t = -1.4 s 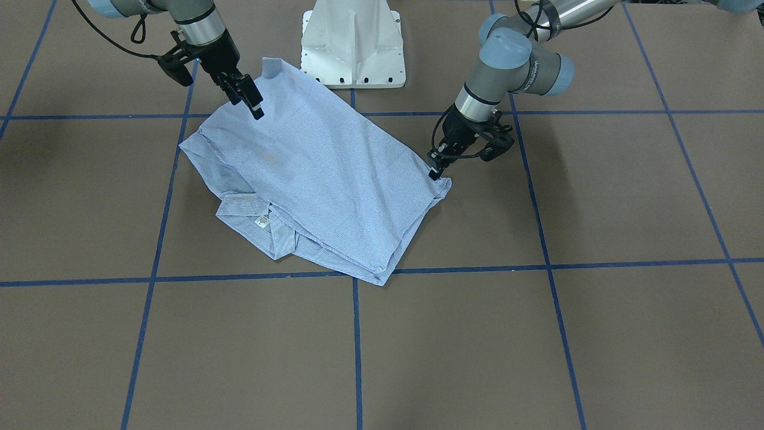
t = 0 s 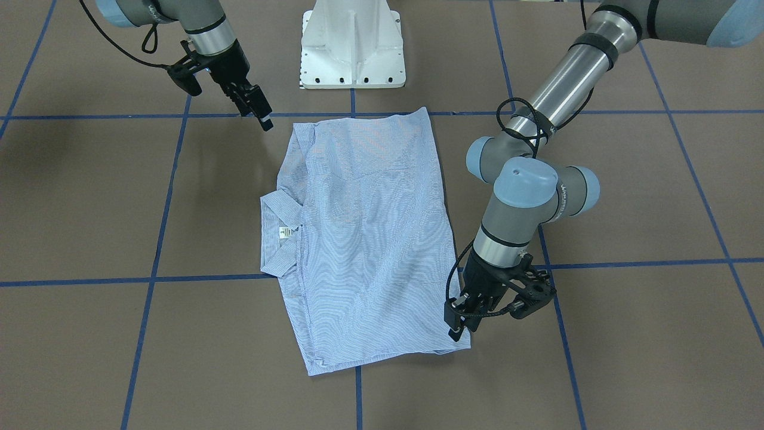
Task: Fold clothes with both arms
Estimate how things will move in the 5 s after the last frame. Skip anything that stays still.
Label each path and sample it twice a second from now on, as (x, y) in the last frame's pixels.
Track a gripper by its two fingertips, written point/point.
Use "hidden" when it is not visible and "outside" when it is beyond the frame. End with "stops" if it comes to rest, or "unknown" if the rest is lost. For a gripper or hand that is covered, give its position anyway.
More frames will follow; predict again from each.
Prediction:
robot's left gripper: (468, 331)/(456, 337) (489, 303)/(469, 312) (494, 299)/(474, 307) (494, 299)/(475, 308) (494, 299)/(474, 307) (494, 299)/(474, 307) (495, 299)/(475, 307) (494, 298)/(475, 307) (494, 298)/(475, 307) (490, 272)/(472, 279) (477, 254)/(460, 261)
robot's right gripper: (270, 130)/(250, 117) (302, 131)/(280, 119) (317, 141)/(295, 131) (320, 138)/(297, 129) (316, 132)/(295, 120) (315, 134)/(295, 122) (313, 135)/(299, 127) (308, 136)/(304, 133) (311, 133)/(310, 132) (307, 123)/(307, 123) (306, 118)/(305, 118)

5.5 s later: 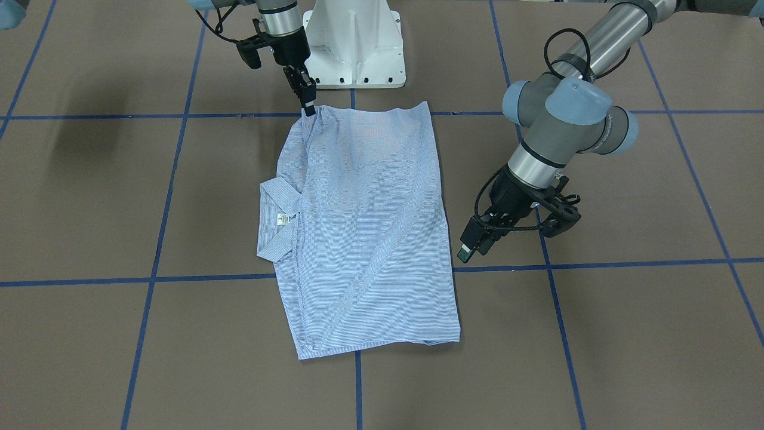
light blue striped shirt: (363, 232) (363, 232) (363, 232) (363, 232) (363, 232) (363, 233) (362, 233) (361, 232) (361, 230) (361, 228) (356, 210)
robot's left gripper: (479, 254)/(462, 261) (480, 254)/(463, 261) (480, 254)/(463, 262) (480, 254)/(463, 261) (475, 251)/(458, 258) (437, 196)/(420, 202) (429, 139)/(413, 145) (427, 113)/(414, 120) (421, 107)/(410, 113) (410, 108)/(410, 108) (402, 72)/(401, 72)
robot's right gripper: (311, 116)/(310, 115) (314, 119)/(310, 114) (320, 119)/(314, 113) (321, 120)/(316, 115) (320, 119)/(320, 119) (317, 118)/(317, 118) (313, 118)/(312, 118) (312, 118)/(312, 117) (312, 117)/(312, 117) (312, 116)/(311, 115) (293, 85)/(293, 85)

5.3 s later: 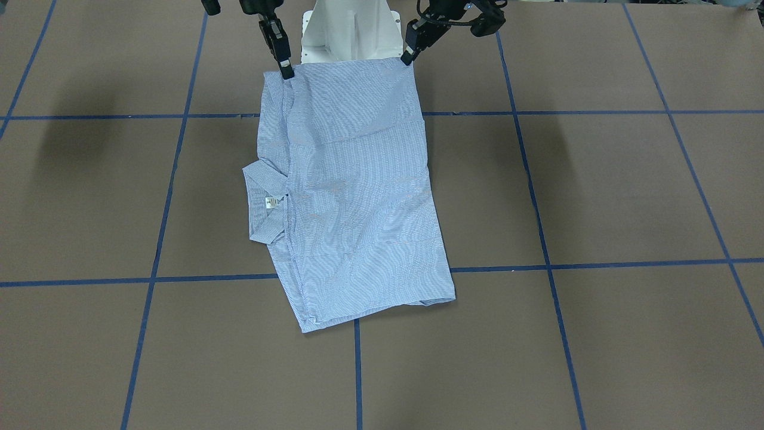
light blue striped shirt: (352, 195) (354, 214) (355, 233) (358, 250) (363, 265) (368, 273) (371, 278) stops
robot's left gripper: (405, 66)/(404, 66) (412, 115)/(412, 115) (427, 173)/(427, 174) (427, 222)/(427, 222) (440, 267)/(440, 268) (448, 284)/(448, 284) (481, 305)/(474, 312) (510, 309)/(494, 322) (569, 275)/(545, 276) (695, 255)/(661, 247) outside/(751, 230)
robot's right gripper: (290, 81)/(289, 81) (286, 133)/(286, 133) (300, 194)/(300, 194) (318, 254)/(317, 254) (320, 304)/(320, 303) (330, 329)/(329, 327) (324, 370)/(315, 338) (302, 384)/(283, 344) (181, 367)/(148, 341) (28, 341)/outside outside

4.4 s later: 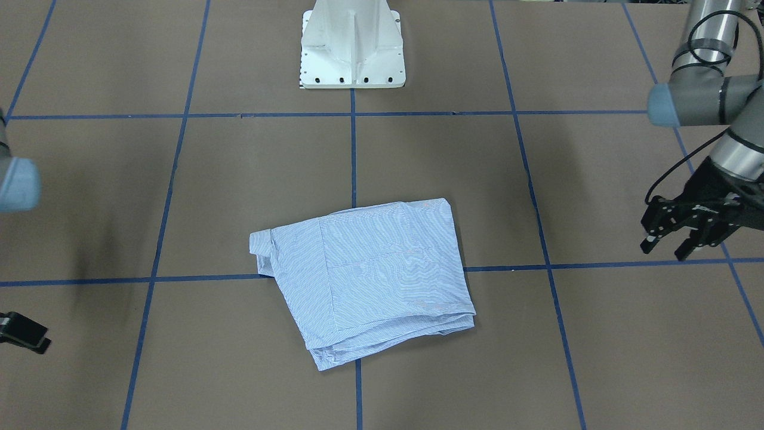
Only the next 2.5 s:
robot's left gripper: (680, 259)/(647, 251) outside/(743, 232) outside outside outside outside
robot's right gripper: (46, 348)/outside outside outside outside outside outside

